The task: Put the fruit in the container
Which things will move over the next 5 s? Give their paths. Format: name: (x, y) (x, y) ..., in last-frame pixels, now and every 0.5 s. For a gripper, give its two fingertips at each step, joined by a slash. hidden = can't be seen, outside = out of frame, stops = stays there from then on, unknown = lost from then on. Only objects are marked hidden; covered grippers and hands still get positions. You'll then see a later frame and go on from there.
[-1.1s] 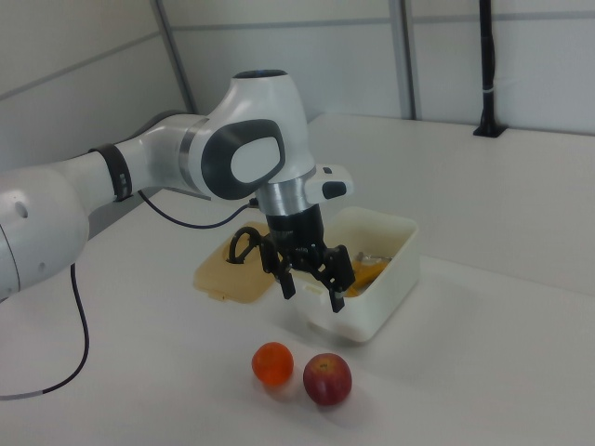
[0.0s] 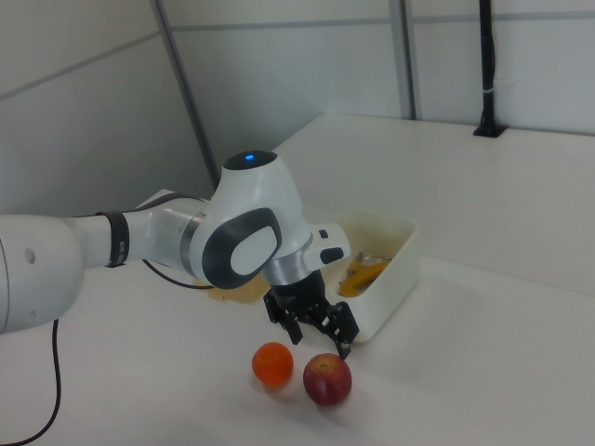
red apple: (327, 379) (328, 376) (329, 372) (332, 358) (341, 306) (349, 268) (352, 288) (354, 299) stops
orange: (272, 364) (272, 364) (272, 364) (272, 364) (272, 364) (272, 364) (272, 364) (272, 364) (272, 364) (274, 350) (276, 333)
gripper: (346, 355)/(301, 342) (341, 371)/(298, 360) (347, 382)/(309, 376) (346, 360)/(308, 353) (347, 285)/(311, 272) (361, 275)/(327, 259) (352, 275)/(315, 257) (309, 318)/(270, 305) (292, 346)/(252, 337) (291, 365)/(251, 359) (288, 367)/(256, 364)

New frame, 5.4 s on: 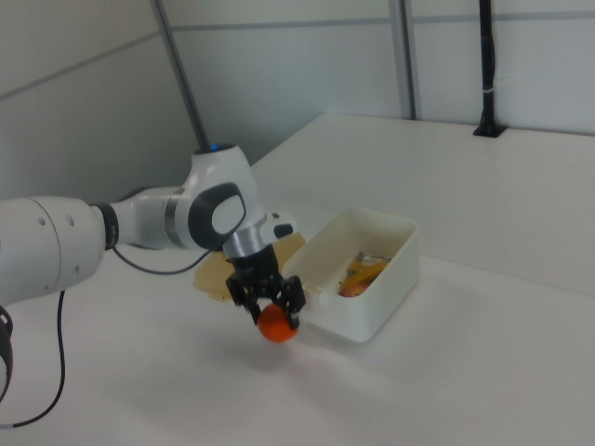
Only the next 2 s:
orange: (278, 321) (296, 309) (315, 297) (324, 290) (322, 290)
gripper: (295, 329)/(262, 325) (316, 273)/(284, 263) (333, 267)/(304, 255) (339, 283)/(303, 268) (326, 301)/(286, 290)

